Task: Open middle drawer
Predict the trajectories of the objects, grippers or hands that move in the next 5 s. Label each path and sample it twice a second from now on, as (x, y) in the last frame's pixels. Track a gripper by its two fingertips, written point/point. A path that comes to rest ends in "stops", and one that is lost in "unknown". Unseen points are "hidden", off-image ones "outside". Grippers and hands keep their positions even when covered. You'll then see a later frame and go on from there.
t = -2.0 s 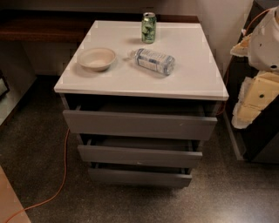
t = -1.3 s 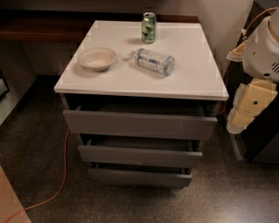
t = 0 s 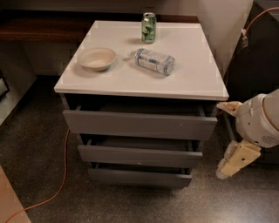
robot gripper: (218, 105)/(221, 176) (208, 107)/(211, 174) (189, 116)/(199, 175) (177, 126)/(192, 178) (172, 132)/(186, 182) (167, 138)/(181, 186) (165, 143)/(178, 189) (164, 144)/(177, 189) (162, 147)/(175, 191) (160, 146)/(173, 188) (159, 145)/(172, 185)

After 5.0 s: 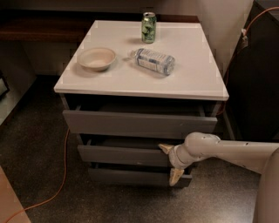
robot gripper: (159, 145)/(172, 185) (161, 144)/(170, 180) (161, 148)/(166, 174) (162, 149)/(164, 166) (162, 151)/(163, 164) stops

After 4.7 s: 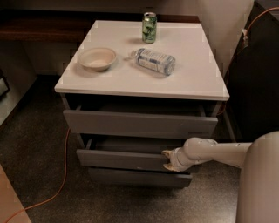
grey drawer: (139, 154) (139, 154) (139, 154) (139, 155) (139, 157) (139, 159) (139, 161) (139, 162) (139, 164) (138, 167) (138, 168)
robot gripper: (162, 152)/(164, 165) (162, 152)/(164, 165) (162, 152)/(164, 165) (162, 153)/(164, 166) (163, 157)/(167, 177) (164, 162)/(167, 190) (164, 165)/(167, 187) (164, 167)/(166, 182) (164, 171)/(167, 185) (163, 176)/(164, 190) (158, 169)/(163, 196)

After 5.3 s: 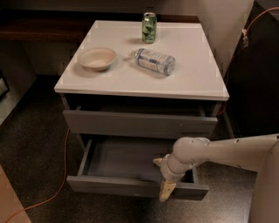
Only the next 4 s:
grey drawer: (138, 169) (138, 169) (138, 169) (138, 169) (138, 169) (138, 169) (138, 170) (138, 175) (137, 179)
robot gripper: (153, 161)/(162, 200) (151, 154)/(158, 189) (151, 157)/(154, 175) (155, 166)/(156, 169) (157, 172)/(159, 175) (158, 176)/(160, 179) (160, 182)/(161, 184) (161, 188)/(163, 191) (162, 196)/(164, 199)

